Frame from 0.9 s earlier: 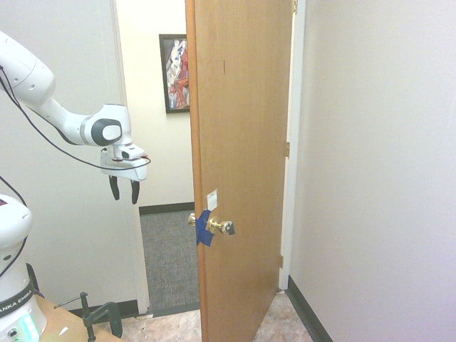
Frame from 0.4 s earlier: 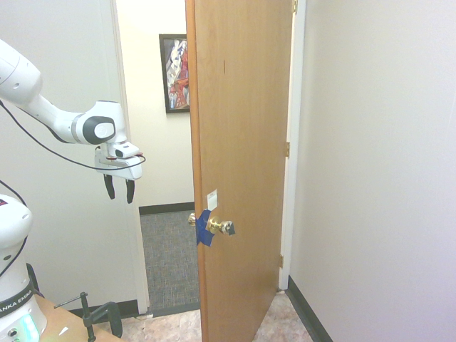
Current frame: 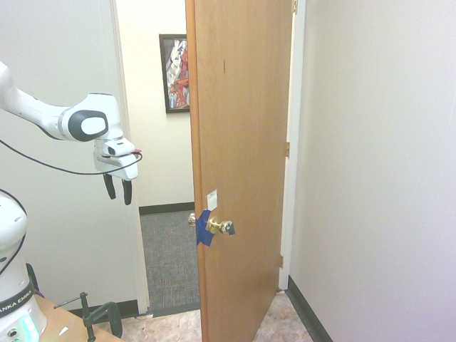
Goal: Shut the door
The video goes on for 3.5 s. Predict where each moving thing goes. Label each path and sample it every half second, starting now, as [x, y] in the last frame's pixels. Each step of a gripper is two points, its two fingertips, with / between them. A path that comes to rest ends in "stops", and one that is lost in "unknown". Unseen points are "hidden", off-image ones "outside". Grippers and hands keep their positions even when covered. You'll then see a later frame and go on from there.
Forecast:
wooden door: [239, 162] [239, 162] [239, 162] [239, 162] [239, 162] [232, 160] [218, 156] [208, 152]
robot gripper: [113, 198]/[128, 204] [135, 203]/[146, 213] [148, 216]/[154, 230] [176, 234]/[182, 252] [209, 237]/[219, 256] [208, 219]/[221, 233] [182, 193]/[195, 201] [162, 172]/[175, 175]

